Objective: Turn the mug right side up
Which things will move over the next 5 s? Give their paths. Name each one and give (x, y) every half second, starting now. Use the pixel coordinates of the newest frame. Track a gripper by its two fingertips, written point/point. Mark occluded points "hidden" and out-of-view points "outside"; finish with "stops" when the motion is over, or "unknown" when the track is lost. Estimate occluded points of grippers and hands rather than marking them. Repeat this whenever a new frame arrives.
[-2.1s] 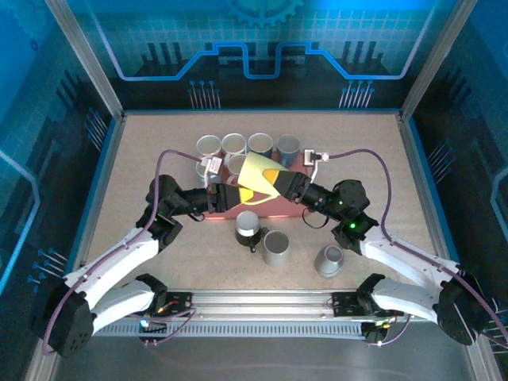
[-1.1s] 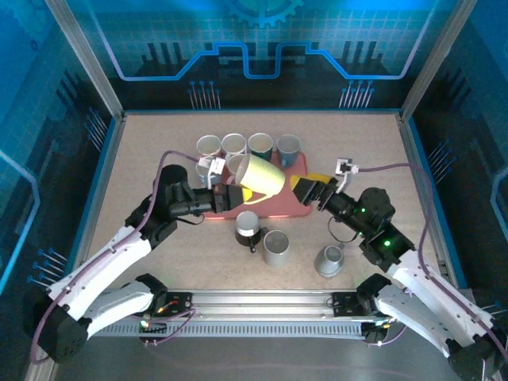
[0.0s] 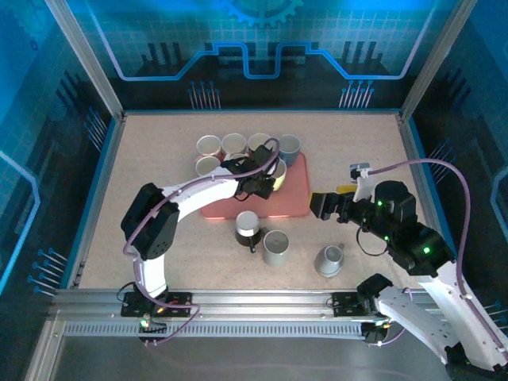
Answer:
light gray tapered mug: (329, 260) (329, 260) (329, 260) (329, 260) (329, 260) (329, 260) (326, 257) (321, 251) (307, 229) (292, 199) (283, 180)
robot's left gripper: (262, 185)/(265, 186) (259, 178)/(262, 180) (254, 178)/(260, 181) (251, 168)/(260, 171) (226, 187)/(237, 190) (220, 196)/(231, 200) (221, 195)/(231, 199) (219, 195)/(230, 198) (214, 191)/(226, 195) (216, 196)/(228, 199) (236, 203)/(245, 206)
robot's right gripper: (312, 193)/(337, 189) (311, 203)/(336, 198) (308, 204)/(335, 199) (301, 237)/(316, 209) (328, 262)/(308, 234) (341, 269)/(320, 245) (340, 269)/(322, 246) (338, 266)/(325, 248) (320, 240)/(315, 214) (280, 206)/(293, 190) (285, 184)/(292, 185)

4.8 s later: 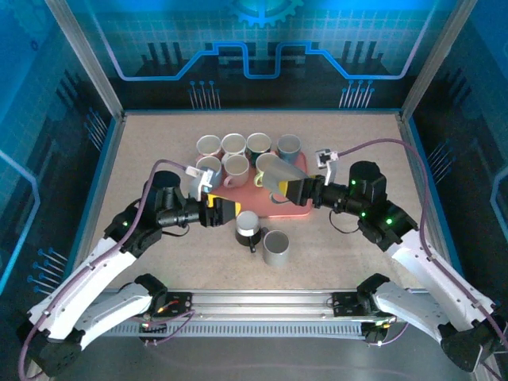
light gray tapered mug: (283, 179) (282, 180) (278, 183) (276, 185) (272, 186) (283, 180) (296, 172) (292, 171) stops
robot's left gripper: (229, 201)/(240, 206) (251, 201)/(255, 201) (264, 198)/(264, 198) (263, 199)/(263, 199) (257, 203)/(257, 203) (263, 180)/(265, 181) (286, 184)/(288, 185) (282, 187)/(284, 188) (278, 182)/(285, 185) (276, 179)/(287, 182) (226, 180)/(240, 184)
robot's right gripper: (282, 185)/(293, 182) (285, 182)/(288, 184) (282, 184)/(282, 187) (281, 184)/(280, 187) (290, 187)/(300, 187) (323, 186)/(346, 192) (332, 196)/(359, 202) (334, 200)/(362, 204) (331, 203)/(359, 206) (323, 209)/(350, 207) (284, 240)/(309, 220)

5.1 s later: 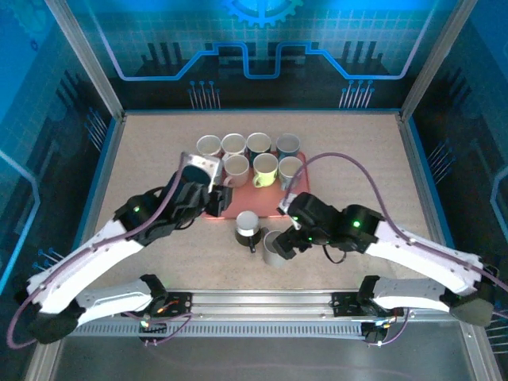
black and white mug: (248, 229) (248, 229) (248, 229) (248, 229) (247, 218) (247, 207) (247, 196) (248, 191) (249, 188) (248, 187) (245, 187)
robot's left gripper: (215, 185)/(229, 189) (179, 204)/(195, 207) (175, 209)/(191, 212) (174, 210)/(190, 213) (174, 210)/(190, 213) (179, 212)/(197, 215) (216, 220)/(232, 219) (241, 209)/(245, 204) (233, 210)/(237, 207) (240, 209)/(242, 201) (242, 203)/(242, 201)
robot's right gripper: (280, 242)/(303, 221) (251, 234)/(276, 215) (235, 235)/(261, 219) (238, 230)/(263, 217) (239, 228)/(257, 220) (236, 215)/(254, 208) (252, 192)/(268, 192) (253, 184)/(264, 187) (257, 185)/(269, 190) (255, 180)/(263, 186) (252, 181)/(258, 187)

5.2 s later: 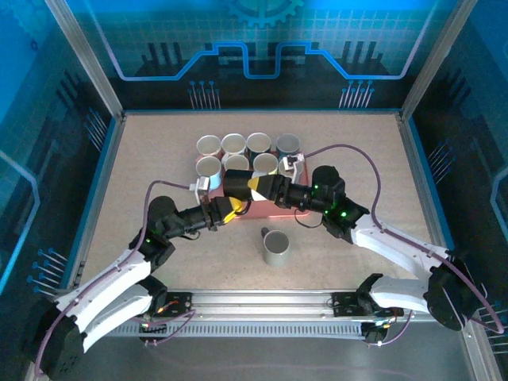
black and white mug: (244, 187) (240, 190) (239, 196) (238, 190) (240, 194) (235, 194) stops
gray straight-sided mug: (275, 247) (275, 247) (275, 247) (275, 247) (275, 247) (275, 247) (275, 247) (275, 247) (275, 247) (275, 247) (266, 239)
robot's left gripper: (241, 205)/(241, 204) (232, 207)/(233, 206) (224, 209)/(227, 210) (226, 203)/(229, 204) (230, 208)/(233, 210) (224, 207)/(227, 209) (218, 205)/(231, 208) (207, 210)/(225, 212) (196, 210)/(215, 213) (195, 210)/(214, 214) (204, 213)/(222, 217)
robot's right gripper: (251, 184)/(257, 189) (252, 187)/(261, 195) (275, 196)/(297, 195) (282, 203)/(305, 196) (289, 205)/(312, 195) (287, 209)/(309, 198) (286, 212)/(309, 200) (268, 240)/(295, 224) (262, 245)/(290, 234) (264, 248)/(286, 239) (263, 250)/(281, 236)

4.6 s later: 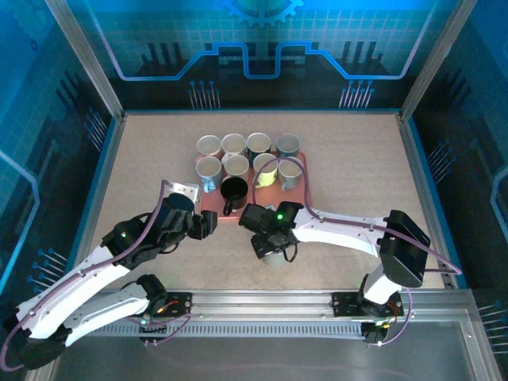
gray straight-sided mug: (275, 247) (264, 237) (269, 210) (268, 200) (266, 198) (263, 189) (267, 193) (278, 211) (277, 198) (274, 195) (272, 195)
robot's left gripper: (195, 210)/(214, 214) (210, 210)/(227, 214) (238, 214)/(247, 203) (247, 212)/(250, 197) (251, 205)/(252, 198) (250, 203)/(250, 200) (258, 197)/(261, 198) (265, 216)/(267, 219) (265, 203)/(268, 206) (262, 203)/(265, 205) (256, 198)/(267, 204)
robot's right gripper: (264, 248)/(286, 239) (264, 243)/(280, 227) (272, 223)/(281, 198) (271, 213)/(280, 190) (269, 218)/(278, 195) (270, 227)/(279, 198) (283, 231)/(298, 198) (314, 182)/(346, 161) (313, 183)/(344, 162) (315, 187)/(346, 165) (313, 188)/(344, 167)

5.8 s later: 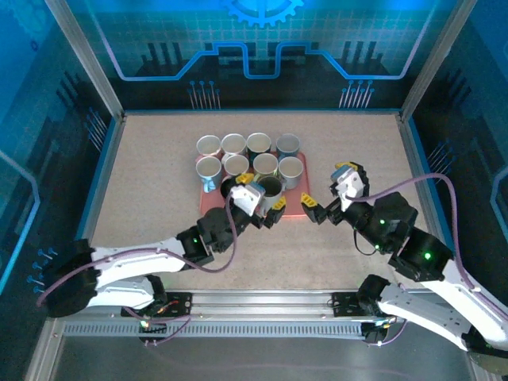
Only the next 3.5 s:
robot's left gripper: (253, 177)/(281, 196) (164, 159)/(196, 161) (151, 187)/(179, 184) (159, 181)/(186, 178) stops
robot's right gripper: (305, 192)/(335, 167) (313, 175)/(345, 162) (327, 174)/(357, 167) (332, 187)/(360, 184) (333, 177)/(360, 175) (328, 178)/(355, 175) stops

